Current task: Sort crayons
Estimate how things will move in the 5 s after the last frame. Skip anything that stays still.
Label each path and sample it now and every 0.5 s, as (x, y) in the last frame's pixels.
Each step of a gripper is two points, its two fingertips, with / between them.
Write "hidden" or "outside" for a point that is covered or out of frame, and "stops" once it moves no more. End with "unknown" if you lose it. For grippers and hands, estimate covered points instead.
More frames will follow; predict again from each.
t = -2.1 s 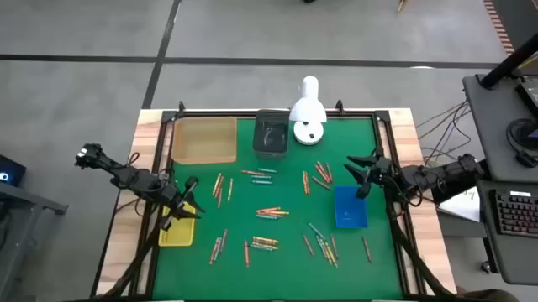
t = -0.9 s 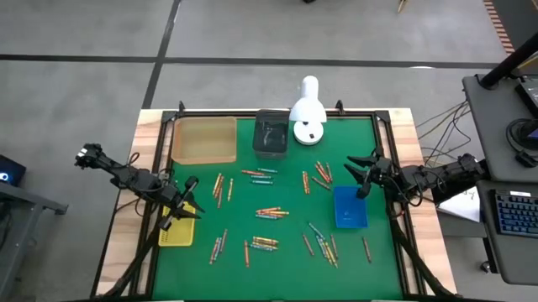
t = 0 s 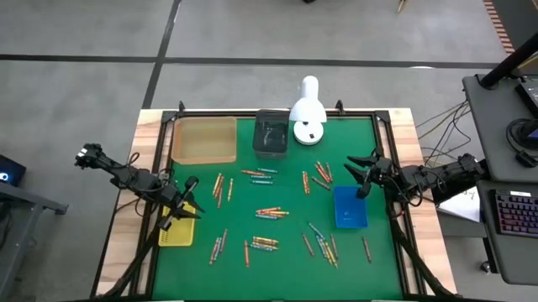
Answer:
robot's left gripper: (203, 214)/(201, 218) (204, 214)/(201, 218) (186, 195)/(183, 200) (204, 204)/(201, 210) (228, 200)/(227, 204) (242, 214)/(242, 219) (253, 218)/(253, 223) (247, 211)/(246, 217) (234, 184)/(235, 188) (233, 176)/(234, 181) (232, 172)/(233, 177)
robot's right gripper: (342, 166)/(344, 160) (342, 166)/(344, 160) (342, 166)/(344, 161) (338, 162)/(340, 156) (338, 165)/(341, 160) (330, 173)/(334, 168) (313, 181)/(316, 176) (290, 191)/(292, 184) (275, 202)/(275, 195) (272, 211)/(272, 204) (272, 209)/(271, 202)

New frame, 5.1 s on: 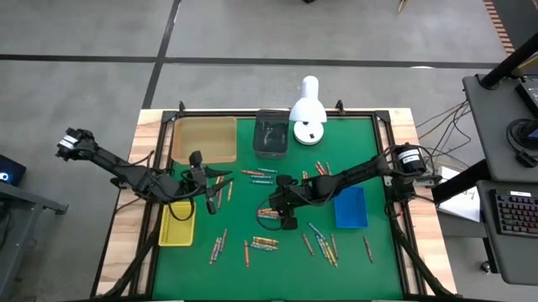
robot's left gripper: (232, 172)/(233, 177) (232, 172)/(233, 177) (232, 173)/(233, 177) (232, 173)/(233, 177) (232, 173)/(234, 178) (232, 173)/(234, 178) (233, 173)/(234, 177) (233, 172)/(234, 177) (236, 173)/(238, 178) (242, 176)/(244, 181) (242, 176)/(244, 181)
robot's right gripper: (272, 209)/(272, 202) (277, 209)/(277, 203) (276, 208)/(276, 202) (275, 209)/(275, 202) (274, 208)/(273, 202) (273, 205)/(273, 204) (277, 196)/(277, 195) (333, 195)/(333, 195) (355, 208)/(355, 208) stops

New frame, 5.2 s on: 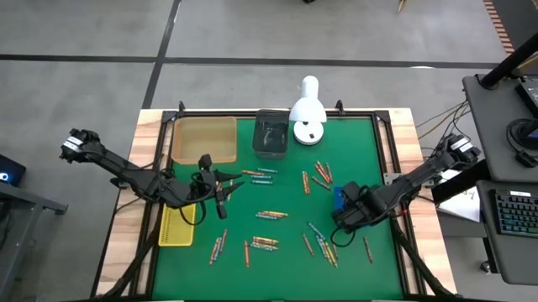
robot's left gripper: (242, 176)/(244, 181) (240, 178)/(242, 182) (238, 197)/(239, 198) (233, 201)/(234, 202) (230, 188)/(231, 189) (229, 187)/(232, 188) (229, 185)/(235, 188) (229, 186)/(235, 189) (230, 187)/(234, 189) (233, 188)/(233, 189) (235, 189)/(235, 189)
robot's right gripper: (347, 207)/(351, 204) (329, 195)/(332, 192) (320, 183)/(322, 179) (317, 175)/(318, 173) (313, 170)/(315, 167) (314, 171)/(315, 169) stops

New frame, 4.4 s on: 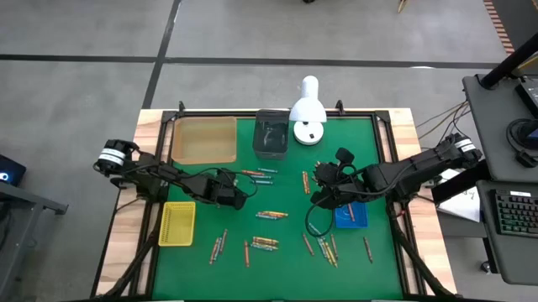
yellow crayon: (234, 189) hidden hidden hidden hidden hidden hidden hidden hidden (216, 129) (216, 129)
robot's left gripper: (232, 188)/(233, 189) (234, 189)/(234, 189) (230, 176)/(230, 176) (215, 143)/(215, 143) (213, 131)/(213, 131) (216, 134)/(216, 134) (217, 126)/(217, 127) (217, 121)/(217, 123) (223, 127)/(224, 129) (241, 161)/(242, 163) (249, 173)/(250, 176)
robot's right gripper: (314, 171)/(315, 169) (314, 174)/(315, 172) (314, 176)/(315, 173) (313, 177)/(315, 175) (313, 177)/(315, 175) (314, 177)/(315, 175) (314, 177)/(315, 175) (313, 177)/(314, 175) (305, 180)/(306, 177) (301, 184)/(302, 182) (300, 185)/(301, 183)

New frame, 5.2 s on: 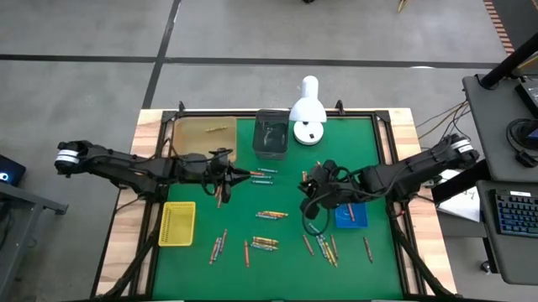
robot's left gripper: (249, 174)/(250, 176) (251, 175)/(251, 177) (249, 172)/(250, 174) (242, 166)/(243, 169) (243, 164)/(244, 166) (240, 160)/(240, 162) stops
robot's right gripper: (298, 188)/(299, 186) (294, 198)/(295, 196) (277, 181)/(277, 179) (272, 176)/(273, 174) (260, 175)/(261, 172) (262, 178)/(262, 175) (264, 185)/(264, 181) (264, 183)/(264, 179) (264, 185)/(265, 181) (264, 186)/(264, 185) (264, 187)/(264, 187)

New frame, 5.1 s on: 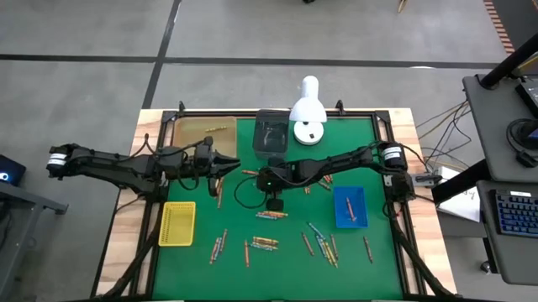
blue crayon: (262, 185) (262, 195) (256, 193) (256, 192) (256, 191) (255, 190) (251, 190) hidden hidden hidden hidden
robot's left gripper: (240, 162)/(240, 164) (236, 168)/(236, 171) (239, 178)/(239, 183) (247, 185)/(245, 193) (256, 187)/(255, 193) (254, 189)/(254, 189) (254, 194)/(254, 194) (223, 195)/(223, 195) (181, 211)/(182, 211) (178, 214)/(181, 216) (191, 211)/(194, 214)
robot's right gripper: (265, 187)/(265, 187) (261, 196)/(261, 196) (254, 193)/(254, 193) (250, 192)/(250, 192) (250, 191)/(250, 191) (250, 193)/(250, 189) (261, 194)/(261, 184) (267, 194)/(268, 186) (268, 194)/(268, 186) (266, 193)/(266, 185) (273, 191)/(274, 183)

